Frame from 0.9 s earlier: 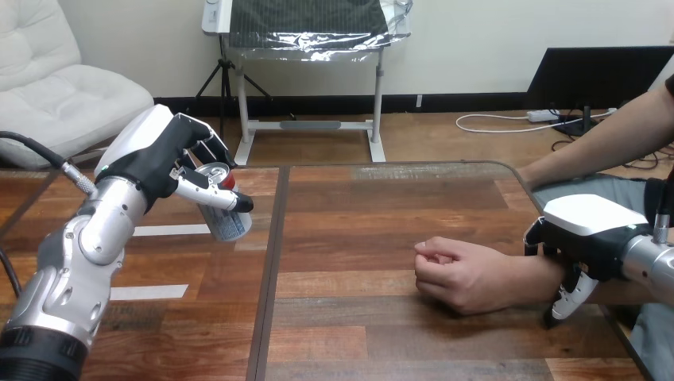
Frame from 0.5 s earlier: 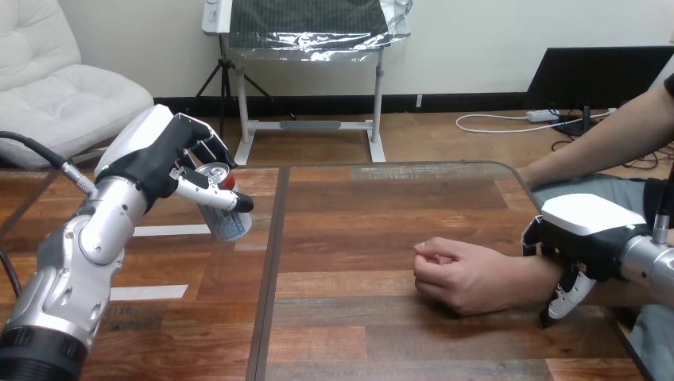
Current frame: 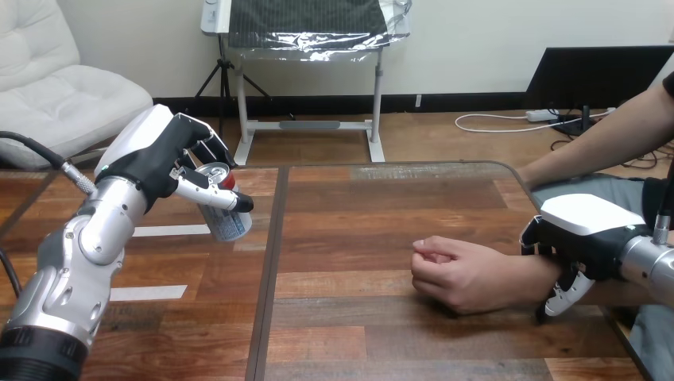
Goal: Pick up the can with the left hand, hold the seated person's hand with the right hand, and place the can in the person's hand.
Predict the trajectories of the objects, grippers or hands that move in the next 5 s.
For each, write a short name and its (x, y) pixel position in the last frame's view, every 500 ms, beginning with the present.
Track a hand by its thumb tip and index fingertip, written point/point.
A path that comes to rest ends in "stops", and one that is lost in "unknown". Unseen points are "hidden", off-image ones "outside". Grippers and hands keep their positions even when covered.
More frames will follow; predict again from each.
silver and red drink can: (222, 202) (226, 203) (229, 204) (236, 205) (255, 201) (275, 198) (292, 194) (306, 193) (317, 194) (325, 192) (327, 189)
left robot hand: (252, 205)/(234, 165) (254, 206)/(237, 166) (257, 207)/(240, 167) (263, 207)/(246, 168) (282, 203)/(265, 164) (301, 199)/(284, 161) (319, 196)/(301, 158) (332, 196)/(315, 159) (343, 198)/(327, 161) (351, 197)/(335, 159) (355, 194)/(339, 157)
right robot hand: (538, 319)/(523, 254) (528, 312)/(515, 248) (518, 305)/(506, 242) (507, 299)/(496, 236) (493, 296)/(482, 233) (478, 293)/(469, 230) (461, 286)/(452, 225) (441, 277)/(434, 217) (429, 271)/(424, 213) stops
person's hand: (413, 245)/(425, 258) (409, 232)/(398, 259) (406, 218)/(371, 259) (400, 206)/(347, 260) (386, 199)/(332, 260) (371, 192)/(317, 260) (357, 182)/(301, 254) (346, 167)/(286, 233) (338, 161)/(286, 214) (337, 161)/(297, 207) (341, 160)/(299, 200)

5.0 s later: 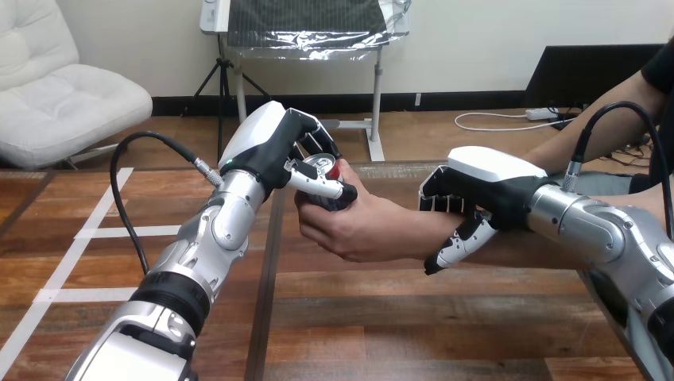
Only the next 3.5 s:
left robot hand: (355, 194)/(339, 157) (359, 193)/(343, 155) (362, 194)/(349, 155) (375, 190)/(360, 142) (386, 173)/(362, 125) (369, 164)/(349, 132) (338, 170)/(327, 147) (309, 174)/(303, 145)
right robot hand: (427, 270)/(421, 212) (428, 270)/(424, 213) (431, 273)/(429, 214) (424, 269)/(428, 212) (409, 258)/(414, 204) (400, 242)/(400, 196) (400, 228)/(399, 185) (403, 205)/(403, 156)
person's hand: (341, 160)/(299, 200) (345, 159)/(302, 199) (348, 163)/(308, 203) (349, 161)/(308, 200) (349, 157)/(308, 199) (355, 163)/(312, 202) stops

